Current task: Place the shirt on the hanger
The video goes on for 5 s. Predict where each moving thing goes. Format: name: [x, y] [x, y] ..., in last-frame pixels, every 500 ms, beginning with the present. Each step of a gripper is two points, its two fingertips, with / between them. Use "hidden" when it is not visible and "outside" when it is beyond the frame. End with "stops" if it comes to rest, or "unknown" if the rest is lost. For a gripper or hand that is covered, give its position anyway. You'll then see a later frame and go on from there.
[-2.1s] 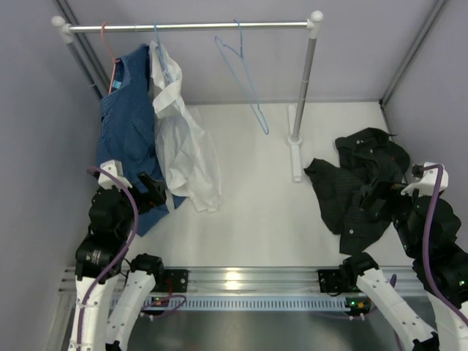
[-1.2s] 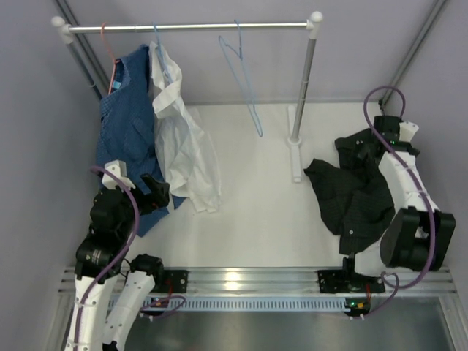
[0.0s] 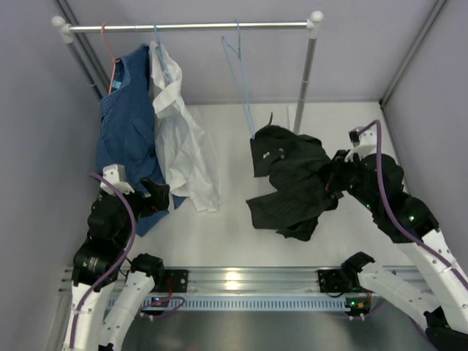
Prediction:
black pinstriped shirt: [294, 179] [284, 216] [283, 222] [283, 222] [283, 222] [285, 223] [289, 225] [291, 226] [288, 223] [259, 183] [247, 212]
robot's left gripper: [142, 192]/[167, 185] [140, 192]/[166, 184] [140, 192]/[165, 184] [139, 192]/[165, 184] [140, 192]/[165, 184] [175, 192]/[195, 187] [227, 209]/[249, 210] [235, 211]/[254, 205] [244, 205]/[244, 205] [209, 87]/[209, 87] [237, 157]/[237, 157]
robot's right gripper: [316, 167]/[316, 167] [274, 235]/[293, 229] [264, 211]/[284, 197] [236, 215]/[248, 196] [237, 201]/[237, 200] [264, 166]/[264, 166] [291, 179]/[291, 179] [297, 181]/[297, 181] [297, 181]/[297, 181] [285, 146]/[285, 146] [302, 188]/[303, 188]

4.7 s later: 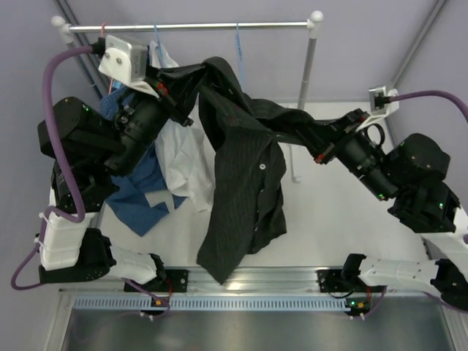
black pinstriped shirt: [245, 165] [249, 236] [249, 238] [249, 238] [249, 236] [249, 235] [249, 235] [249, 235] [249, 235] [249, 237] [249, 239]
robot's left gripper: [202, 66]/[202, 66] [238, 188]/[238, 188] [249, 196]/[249, 196] [248, 196]/[248, 196] [236, 187]/[259, 204] [231, 193]/[253, 203] [238, 200]/[247, 202] [237, 200]/[243, 201] [234, 198]/[234, 198] [241, 204]/[241, 204] [232, 208]/[232, 208]
robot's right gripper: [295, 122]/[295, 122] [299, 209]/[313, 209] [284, 211]/[300, 202] [274, 203]/[279, 199] [276, 183]/[276, 183] [277, 182]/[277, 182] [280, 180]/[280, 180] [280, 180]/[280, 180] [276, 183]/[277, 183] [282, 164]/[306, 154] [256, 110]/[280, 98]

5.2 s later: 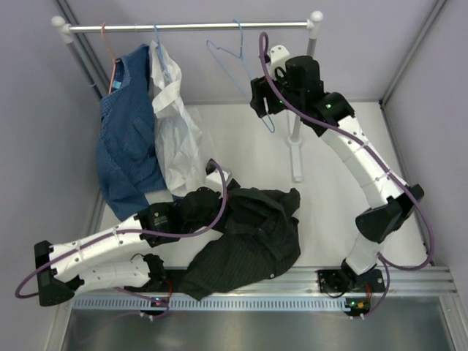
black pinstriped shirt: [249, 240] [249, 240] [249, 240] [249, 240] [249, 240] [248, 239] [247, 237] [247, 235] [247, 234] [247, 233] [239, 227]
light blue wire hanger: [241, 77] [242, 77] [237, 77] [246, 73] [252, 65] [269, 76] [315, 151] [312, 210] [312, 209] [309, 205] [289, 185]
robot's left gripper: [231, 210]/[231, 210] [229, 210]/[229, 210] [229, 211]/[229, 211] [229, 211]/[229, 211] [230, 213]/[230, 213] [229, 211]/[229, 211] [236, 190]/[236, 190] [247, 184]/[247, 184] [256, 184]/[256, 184] [264, 184]/[264, 184] [268, 197]/[268, 197]
robot's right gripper: [251, 104]/[268, 95] [253, 105]/[259, 102] [256, 104]/[256, 104] [260, 98]/[260, 98] [265, 84]/[265, 84] [278, 89]/[278, 89] [345, 185]/[345, 184] [337, 236]/[337, 236] [356, 230]/[356, 230] [335, 229]/[335, 229] [312, 202]/[312, 202]

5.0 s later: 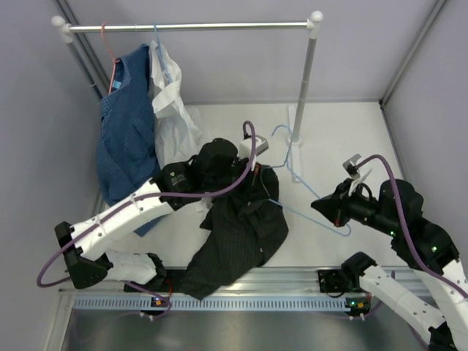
black pinstriped shirt: [238, 227] [247, 196] [244, 210] [239, 215] [229, 219] [222, 228] [222, 220] [225, 211] [221, 229] stops
light blue wire hanger: [289, 184] [305, 170] [288, 190] [269, 185] [255, 189] [240, 201] [251, 186] [264, 175] [236, 213] [229, 202] [237, 196]
robot's left gripper: [268, 196]/[268, 196] [258, 142]/[258, 142] [257, 169]/[257, 169] [247, 195]/[247, 195] [223, 172]/[223, 172] [212, 200]/[212, 200] [228, 197]/[228, 197] [225, 166]/[225, 166] [230, 207]/[230, 207] [227, 202]/[227, 202] [209, 183]/[225, 211]
robot's right gripper: [313, 202]/[313, 202] [331, 198]/[331, 198] [318, 215]/[318, 215] [300, 201]/[300, 201] [291, 206]/[291, 206] [287, 210]/[287, 210] [275, 196]/[275, 196] [291, 199]/[291, 199] [279, 228]/[279, 228] [262, 220]/[262, 220] [267, 217]/[267, 217]

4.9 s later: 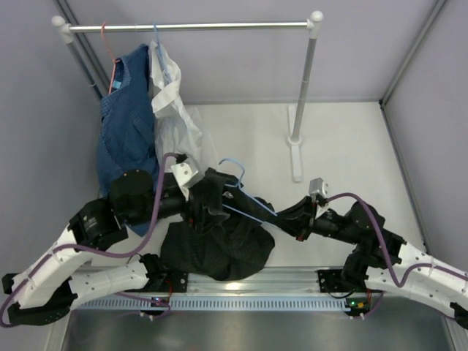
black pinstriped shirt: [219, 230] [215, 219] [219, 217] [220, 216] [214, 214] [207, 223] [207, 223] [209, 221] [211, 228] [211, 231] [211, 233]
light blue wire hanger: [235, 197] [248, 191] [266, 194] [276, 197] [278, 200] [262, 208] [267, 207] [270, 205] [266, 206] [264, 209] [263, 212]
robot's left gripper: [213, 186]/[228, 214] [171, 169]/[198, 187] [163, 172]/[189, 186] [190, 167]/[190, 167] [174, 157]/[174, 157] [172, 164]/[172, 164] [140, 160]/[172, 178] [175, 153]/[193, 191] [232, 160]/[236, 191] [238, 178]/[239, 192] [241, 194]/[241, 197]
robot's right gripper: [266, 217]/[266, 217] [276, 213]/[276, 213] [291, 215]/[291, 215] [303, 218]/[303, 218] [305, 223]/[305, 223] [285, 227]/[285, 226] [285, 223]/[285, 223] [287, 221]/[287, 221] [287, 223]/[287, 223] [287, 226]/[287, 226] [286, 228]/[286, 228]

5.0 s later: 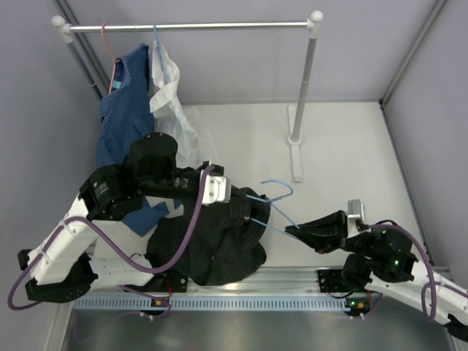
black pinstriped shirt: [211, 233] [214, 237] [213, 236] [213, 232] [214, 227] [214, 228] [216, 230] [222, 226] [225, 224] stops
light blue wire hanger: [263, 212] [262, 216] [253, 213] [243, 193] [241, 172] [237, 175] [234, 178] [233, 182] [234, 183] [231, 182] [229, 181]
robot's left gripper: [241, 193]/[240, 196] [250, 202]/[250, 206] [250, 207]/[250, 209] [234, 186]/[234, 188] [232, 169]/[234, 170] [229, 173]/[230, 175] [225, 175]/[226, 176] [226, 181]/[227, 183] [223, 179]/[224, 181] [221, 178]/[223, 180] [220, 177]/[221, 178]
robot's right gripper: [286, 228]/[286, 228] [280, 226]/[280, 226] [276, 225]/[276, 223] [299, 217]/[311, 200] [268, 217]/[279, 211] [259, 210]/[262, 208] [276, 196]/[276, 196] [301, 172]/[301, 172] [300, 177]/[300, 176] [291, 193]/[292, 193] [291, 193]/[291, 193]

